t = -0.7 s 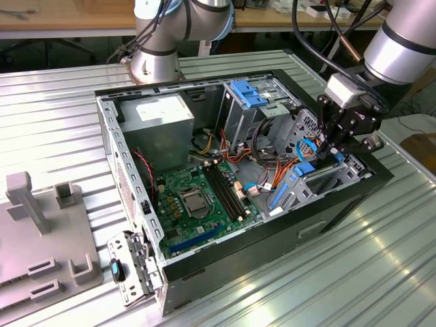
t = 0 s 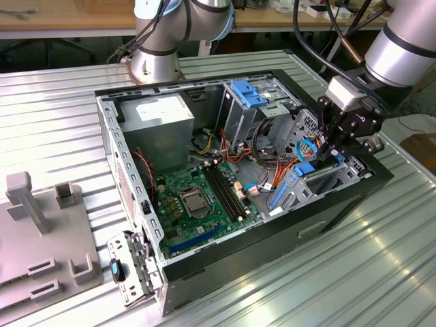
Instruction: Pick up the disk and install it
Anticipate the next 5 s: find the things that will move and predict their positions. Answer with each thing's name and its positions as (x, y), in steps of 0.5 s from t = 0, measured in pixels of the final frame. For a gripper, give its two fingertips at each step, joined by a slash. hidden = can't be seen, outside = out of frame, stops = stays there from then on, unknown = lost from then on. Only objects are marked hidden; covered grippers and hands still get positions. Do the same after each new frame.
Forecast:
gripper: (326, 152)/(328, 154) (326, 152)/(328, 154) (325, 152)/(328, 155) (325, 152)/(327, 155) (324, 152)/(327, 155) (324, 153)/(326, 155) (323, 153)/(326, 156) (323, 153)/(325, 156) (328, 144)/(332, 149) (335, 139)/(336, 139) (334, 141)/(334, 141)

